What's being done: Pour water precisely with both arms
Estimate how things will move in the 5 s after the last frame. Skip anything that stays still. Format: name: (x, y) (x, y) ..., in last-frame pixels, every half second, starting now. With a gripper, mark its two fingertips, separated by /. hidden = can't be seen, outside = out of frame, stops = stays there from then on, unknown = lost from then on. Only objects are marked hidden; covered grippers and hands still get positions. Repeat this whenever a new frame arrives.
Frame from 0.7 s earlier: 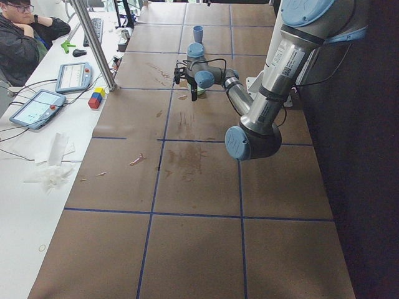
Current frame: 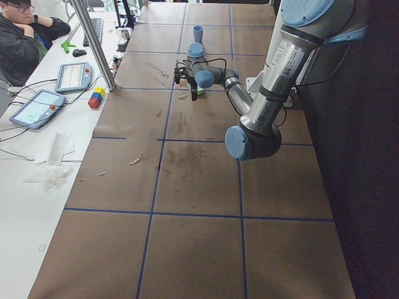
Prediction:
light green cup: (196, 87) (196, 87) (196, 87) (196, 87) (195, 86) (195, 85) (190, 91) (185, 97) hidden hidden hidden
robot's left gripper: (194, 100)/(193, 88) (198, 98)/(197, 86) (201, 94)/(198, 83) (200, 95)/(197, 85) (199, 93)/(198, 91) (198, 91)/(198, 91) (195, 91)/(195, 91) (188, 102)/(188, 102) (183, 126)/(183, 125) (182, 157)/(182, 157) (180, 177)/(181, 176)

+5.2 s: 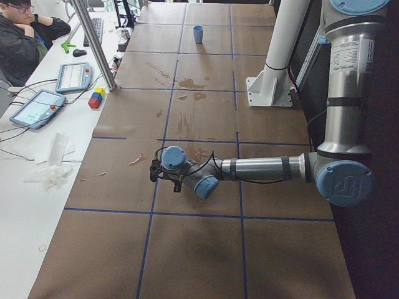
robot's left gripper: (180, 181)/(180, 181) (178, 182)/(178, 182) (178, 178)/(178, 178) (181, 176)/(181, 175) (181, 179)/(182, 168) (180, 179)/(182, 162) (170, 191)/(176, 173) (167, 204)/(174, 184) (178, 216)/(183, 194) (182, 218)/(186, 196) (184, 219)/(188, 197)

